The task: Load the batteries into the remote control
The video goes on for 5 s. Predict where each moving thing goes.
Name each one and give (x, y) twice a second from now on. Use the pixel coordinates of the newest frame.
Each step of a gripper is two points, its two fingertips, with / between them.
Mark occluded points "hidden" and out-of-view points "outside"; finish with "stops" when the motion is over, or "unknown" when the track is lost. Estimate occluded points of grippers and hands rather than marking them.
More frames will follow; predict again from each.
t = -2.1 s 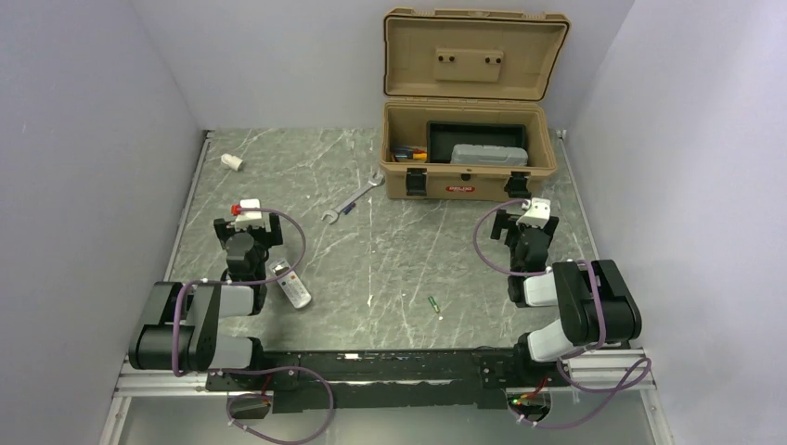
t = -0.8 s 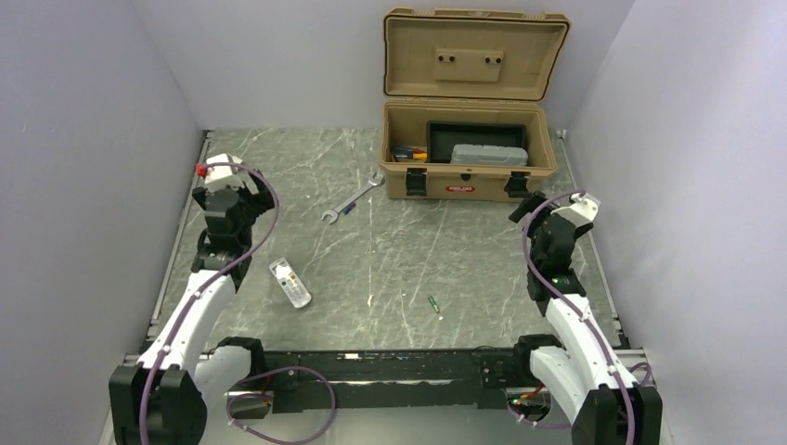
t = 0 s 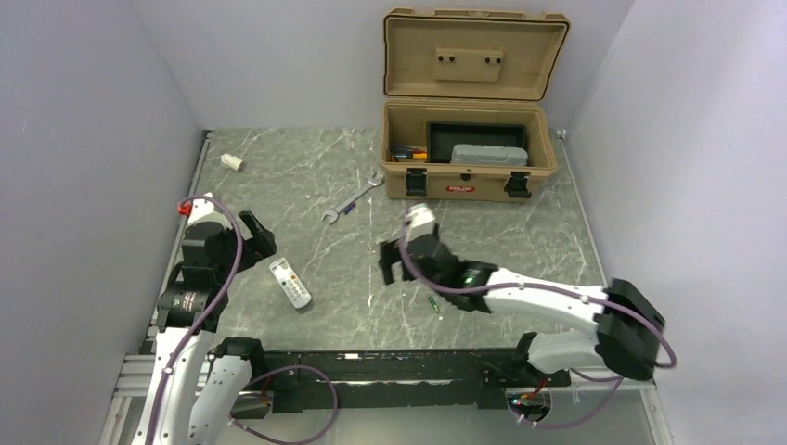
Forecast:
white remote control: (290, 283) (290, 283) (290, 283) (290, 283) (291, 283) (296, 283) (338, 288) (354, 278) (364, 271) (373, 264) (375, 262)
robot's left gripper: (235, 251)/(270, 235) (218, 256)/(251, 236) (222, 250)/(255, 232) (223, 248)/(256, 231) (224, 247)/(257, 230) (223, 247)/(256, 230) (233, 246)/(263, 231) (285, 239)/(306, 234) (342, 262)/(363, 249) (344, 254)/(362, 238) (359, 245)/(362, 241)
robot's right gripper: (380, 262)/(413, 249) (302, 309)/(331, 283) (277, 308)/(306, 283) (290, 307)/(319, 286) (291, 300)/(312, 285) (297, 296)/(314, 286) (338, 299)/(355, 290) (372, 273)/(387, 269) (378, 269)/(393, 264) (374, 278)/(389, 269) (376, 278)/(391, 269)

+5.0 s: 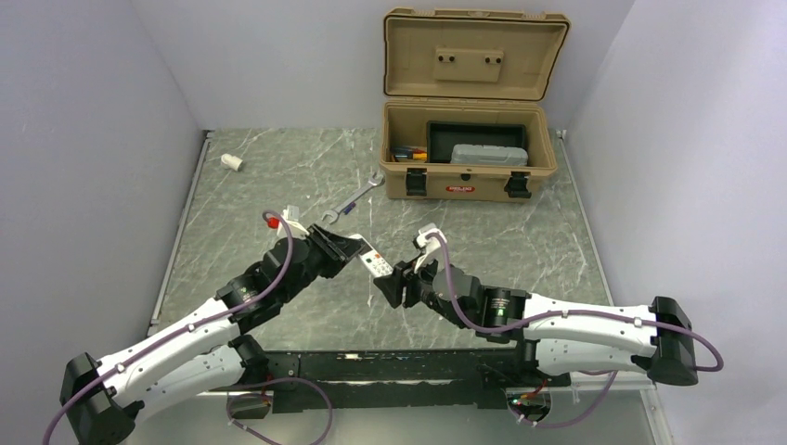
white remote control: (375, 262) (374, 262) (362, 272) (369, 270) (377, 270) (378, 271) (381, 270) (385, 257) (387, 251) (385, 253) (382, 258)
robot's left gripper: (358, 247)/(362, 242) (361, 246)/(363, 243) (349, 250)/(352, 250) (364, 251)/(366, 252) (375, 249)/(377, 251) (372, 250)/(373, 251) (371, 250)/(375, 254) (366, 243)/(380, 248) (337, 235)/(363, 224) (342, 242)/(372, 229) (348, 243)/(379, 229)
robot's right gripper: (376, 277)/(392, 268) (370, 284)/(394, 268) (386, 274)/(407, 258) (377, 298)/(386, 284) (376, 302)/(380, 293) (381, 302)/(382, 297) (385, 301)/(386, 296) (385, 291)/(388, 286) (394, 272)/(401, 266) (393, 268)/(402, 262) (386, 271)/(394, 266)

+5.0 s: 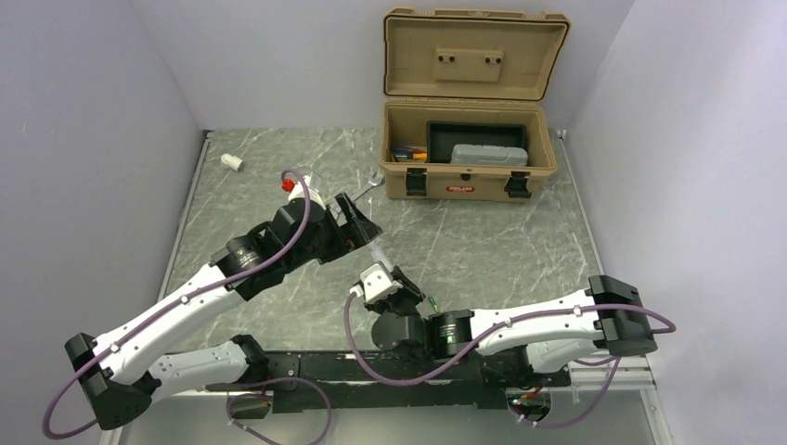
white remote control: (382, 258) (379, 259) (378, 260) (379, 263) (379, 269) (380, 276) (380, 279) (385, 280) (387, 286) stops
robot's left gripper: (349, 243)/(379, 229) (357, 236)/(376, 228) (365, 234)/(374, 230) (366, 240)/(373, 236) (369, 244)/(375, 241) (367, 251)/(373, 249) (376, 258)/(381, 259) (381, 259)/(385, 260) (387, 265)/(390, 267) (389, 272)/(391, 277) (391, 271)/(392, 276)
robot's right gripper: (386, 272)/(394, 266) (383, 276)/(391, 270) (384, 274)/(392, 268) (382, 280)/(390, 274) (370, 287)/(386, 273) (379, 285)/(406, 264) (387, 296)/(408, 269) (384, 305)/(402, 280) (382, 308)/(398, 282) (388, 317)/(393, 298) (384, 312)/(385, 305)

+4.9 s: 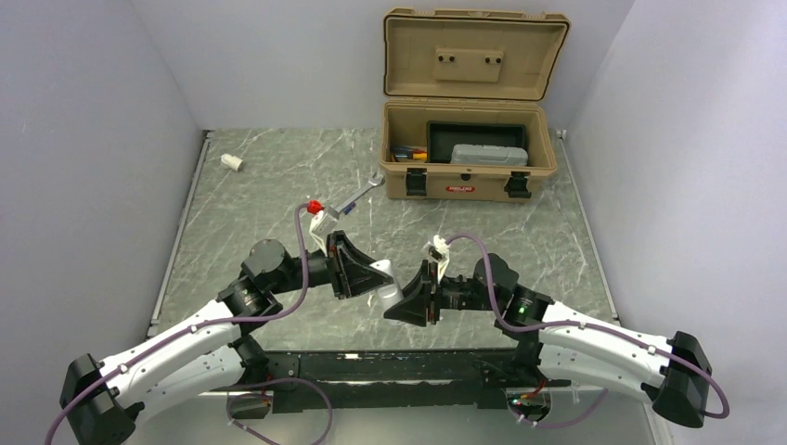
white remote control: (389, 289) (384, 288) (382, 285) (379, 285) (375, 291) stops
robot's right gripper: (384, 312)/(386, 305) (377, 308)/(378, 302) (376, 306)/(376, 300) (375, 309)/(380, 286) (393, 297)/(400, 270) (381, 308)/(390, 283) (376, 312)/(380, 293) (374, 306)/(374, 303) stops

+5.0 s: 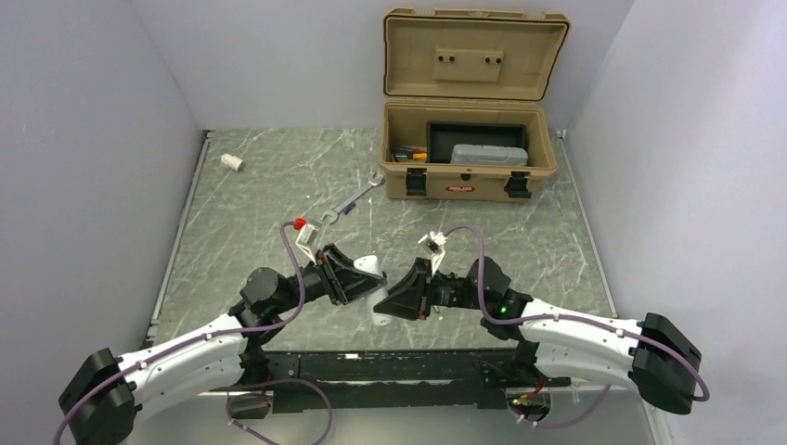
robot's right gripper: (374, 306)/(374, 302) (374, 305)/(374, 302) (379, 305)/(384, 284) (395, 306)/(400, 280) (394, 280)/(400, 268) (409, 277)/(422, 264) (402, 303)/(407, 281) (392, 346)/(388, 325) (386, 338)/(383, 323) (382, 333)/(380, 321) (382, 329)/(380, 317)

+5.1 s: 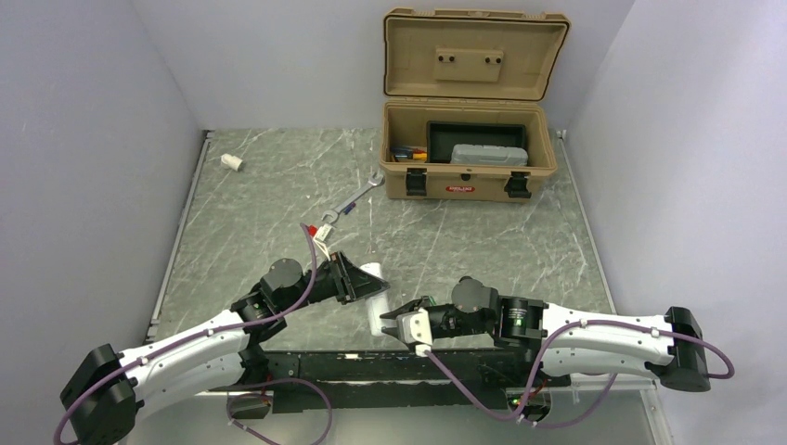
robot's left gripper: (386, 284)/(388, 283) (386, 284)/(388, 283) (386, 283)/(389, 282) (387, 279)/(390, 279) (387, 279)/(390, 278) (388, 279)/(390, 278) (388, 280)/(391, 280) (389, 282)/(391, 282) (389, 283)/(392, 282) (388, 282)/(391, 282) (367, 273)/(371, 272)
robot's right gripper: (382, 329)/(380, 317) (384, 328)/(382, 316) (384, 326)/(382, 314) (385, 322)/(383, 310) (385, 321)/(384, 310) (386, 322)/(384, 311) (386, 324)/(384, 311) (388, 326)/(386, 310) (388, 330)/(385, 309) (389, 331)/(388, 310) (382, 295)/(395, 277)

